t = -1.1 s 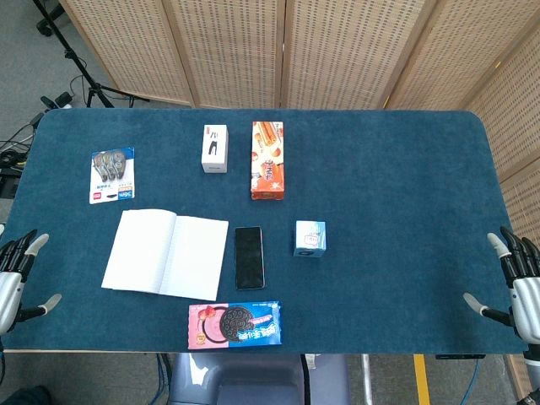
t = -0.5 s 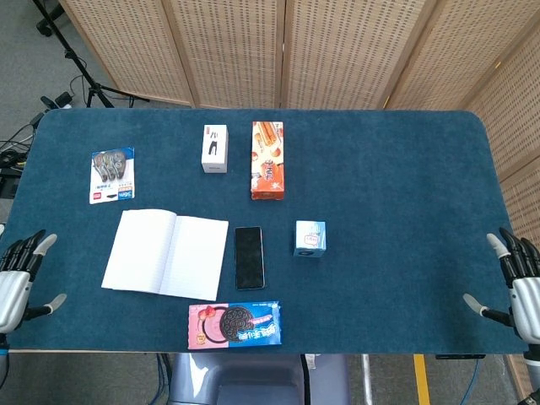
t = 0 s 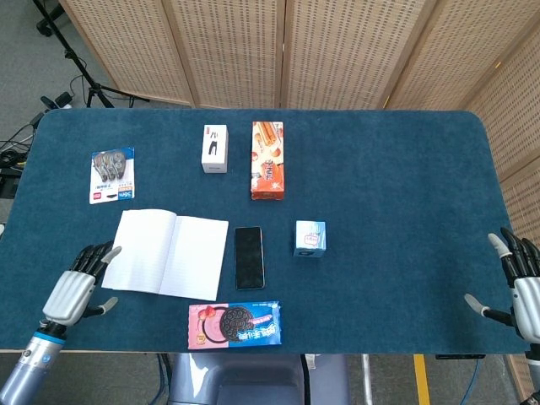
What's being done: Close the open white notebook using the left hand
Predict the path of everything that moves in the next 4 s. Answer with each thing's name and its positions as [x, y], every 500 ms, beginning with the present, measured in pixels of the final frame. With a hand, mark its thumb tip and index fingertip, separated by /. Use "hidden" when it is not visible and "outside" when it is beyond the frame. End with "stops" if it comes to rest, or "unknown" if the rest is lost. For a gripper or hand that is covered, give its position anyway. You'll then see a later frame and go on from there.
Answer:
white notebook: [166, 254] [166, 254] [167, 254] [168, 253] [168, 252] [168, 249] [167, 244] [184, 250] [196, 256]
left robot hand: [116, 299]/[120, 248] [130, 299]/[136, 253] [133, 295]/[138, 249] [135, 289]/[138, 244] [135, 287]/[137, 242] [130, 280]/[135, 239] [125, 270]/[136, 236] [153, 270]/[169, 260] [170, 273]/[189, 273]

